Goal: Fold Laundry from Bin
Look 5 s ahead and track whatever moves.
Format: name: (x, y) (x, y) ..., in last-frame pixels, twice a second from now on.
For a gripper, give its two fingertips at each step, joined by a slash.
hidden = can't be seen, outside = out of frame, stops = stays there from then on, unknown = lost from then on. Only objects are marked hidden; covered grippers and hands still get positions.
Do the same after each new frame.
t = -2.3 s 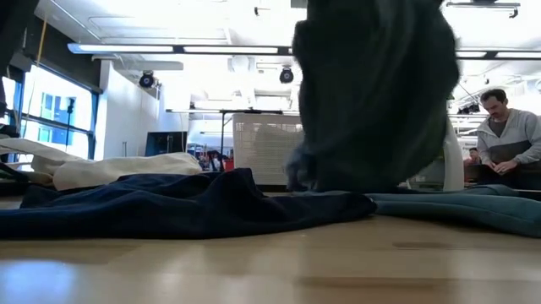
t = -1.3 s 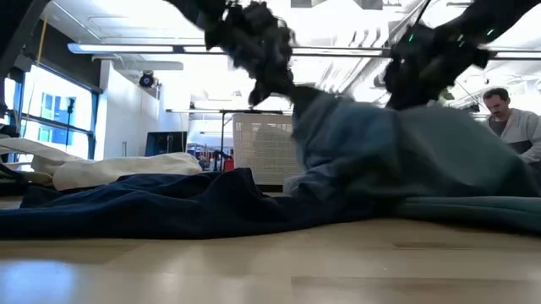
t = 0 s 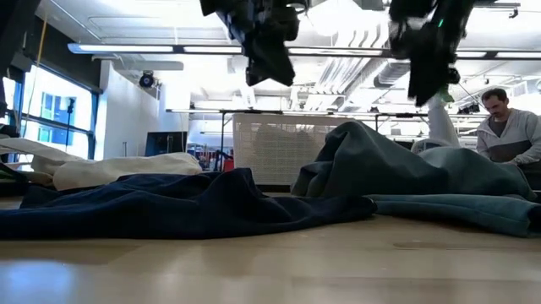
grey-green garment: (418, 179) (418, 179) (425, 178) (432, 176) (423, 136) (399, 122) (374, 98) (417, 98) (378, 112) (376, 114) (388, 132)
navy Puma boxer briefs: (179, 209) (179, 209) (179, 209) (179, 209) (186, 211) (192, 215) stops
robot's left gripper: (292, 82)/(294, 76) (257, 47)/(257, 40) (231, 57)/(230, 51) (230, 52)/(229, 47) (222, 9)/(222, 6) outside outside outside stops
robot's right gripper: (411, 104)/(418, 110) (445, 75)/(420, 105) (425, 203)/(395, 190) (412, 221)/(409, 217) (388, 39)/(388, 39) outside outside outside outside (361, 34)/(361, 34) (356, 69)/(356, 69)

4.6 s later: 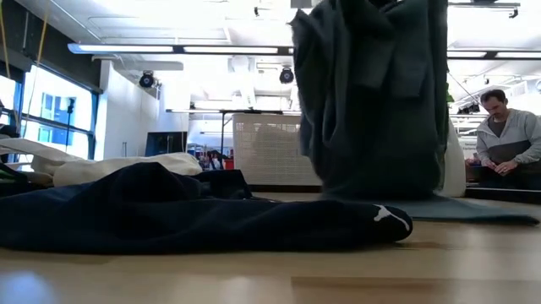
grey-green garment: (379, 114) (390, 136) (401, 158) (409, 170) (415, 175) (418, 177) (418, 177) (418, 177) (412, 178) (405, 179) (404, 179)
robot's left gripper: outside outside outside outside outside outside (257, 28)/(258, 23) (318, 59)/(318, 54) (320, 170)/(321, 168) (287, 164)/(287, 164) (349, 152)/(349, 152)
robot's right gripper: (362, 28)/(361, 29) (354, 64)/(354, 64) (368, 133)/(367, 133) (411, 123)/(395, 134) (400, 58)/(390, 96) (405, 142)/(404, 161) (468, 90)/(491, 121) (461, 173)/(510, 209) (444, 177)/(473, 213) (429, 177)/(450, 206) (424, 170)/(453, 207)

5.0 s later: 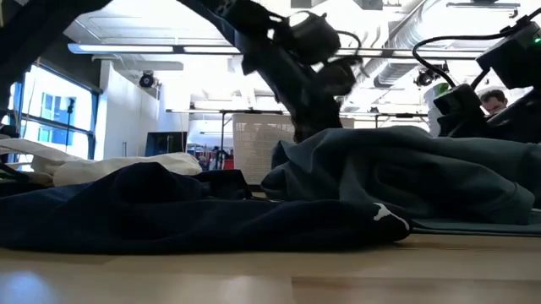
grey-green garment: (404, 179) (402, 180) (376, 179) (366, 173) (360, 164) (368, 160) (362, 157) (327, 139) (298, 113) (279, 74) (267, 51)
navy Puma boxer briefs: (193, 216) (193, 216) (193, 216) (190, 216) (188, 216) (188, 216) (186, 216) (181, 216) stops
robot's left gripper: (349, 152)/(349, 152) (351, 184)/(351, 184) (319, 128)/(319, 128) (277, 46)/(277, 46) (316, 56)/(313, 41) (357, 134)/(354, 125) (364, 154)/(362, 151) (344, 154)/(344, 153) (275, 72)/(275, 72) (262, 13)/(263, 13) (264, 60)/(265, 62)
robot's right gripper: (424, 170)/(453, 207) (411, 170)/(441, 208) (393, 191)/(416, 217) (367, 162)/(368, 164) (357, 113)/(357, 113) (360, 99)/(360, 99) (363, 102)/(364, 103) (362, 95)/(362, 97) outside/(349, 28) outside/(376, 12) (379, 13)/(388, 31)

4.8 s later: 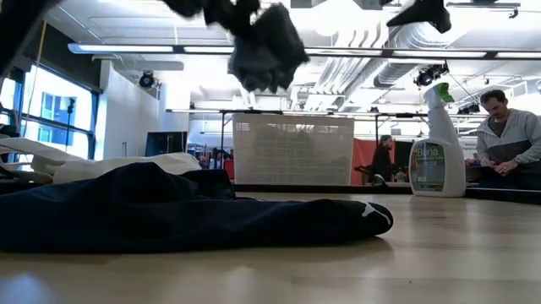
navy Puma boxer briefs: (178, 216) (178, 216) (178, 216) (178, 216) (178, 216) (178, 216) (178, 216) (178, 216) (179, 217) (210, 208) (263, 148)
robot's left gripper: (257, 31)/(258, 32) (276, 115)/(278, 117) (281, 103)/(286, 105) (277, 104)/(284, 102) (279, 72)/(284, 68) (260, 59)/(262, 50) (206, 53)/(212, 36) (123, 147)/(143, 137) (148, 204)/(165, 197) (189, 168)/(190, 168) (272, 6)/(272, 6)
robot's right gripper: (379, 3)/(385, 22) (379, 15)/(390, 33) (380, 18)/(391, 34) (383, 24)/(395, 38) (372, 42)/(386, 54) (356, 68)/(367, 80) (348, 105)/(351, 121) (375, 106)/(375, 127) (378, 94)/(378, 119) (379, 93)/(380, 119) (396, 31)/(392, 62)

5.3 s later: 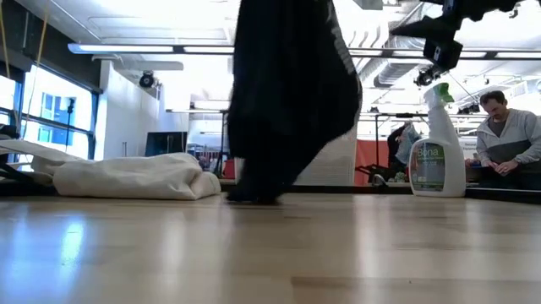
navy Puma boxer briefs: (290, 93) (293, 100) (298, 97) (334, 106) (371, 114) (408, 122) (401, 120) (386, 121) (347, 126) (295, 148) (270, 160)
robot's left gripper: outside outside outside outside outside (252, 7)/outside (340, 6)/outside (347, 62)/(363, 49) (284, 93)/(285, 93) (227, 76)/(227, 76) (223, 78)/(223, 78)
robot's right gripper: (395, 1)/(391, 31) (387, 29)/(385, 55) (360, 28)/(348, 52) (336, 69)/(337, 73) outside (363, 1)/(363, 1) (358, 8)/(358, 8) (356, 4)/(356, 4) (364, 24)/(364, 24) (379, 81)/(383, 87) (373, 142)/(378, 160)

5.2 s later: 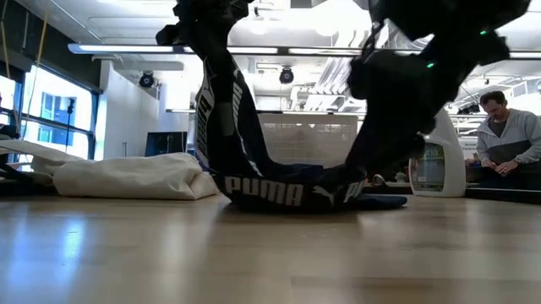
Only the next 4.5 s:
navy Puma boxer briefs: (270, 160) (282, 119) (306, 69) (322, 82) (329, 127) (337, 173) (338, 196) (338, 204) (324, 205) (290, 207)
robot's left gripper: (222, 78)/(222, 78) (217, 48)/(217, 48) outside (219, 0)/(219, 0) (237, 36)/(237, 36) (217, 127)/(217, 127) (162, 152)/(160, 151) (135, 135)/(135, 134) (142, 214)/(143, 215) (152, 136)/(154, 132)
robot's right gripper: (352, 165)/(359, 177) (375, 141)/(376, 140) outside (410, 1)/(410, 1) (427, 64)/(427, 64) (461, 147)/(461, 147) (527, 162)/(522, 168) outside (515, 216)/(515, 217) (484, 161)/(484, 161)

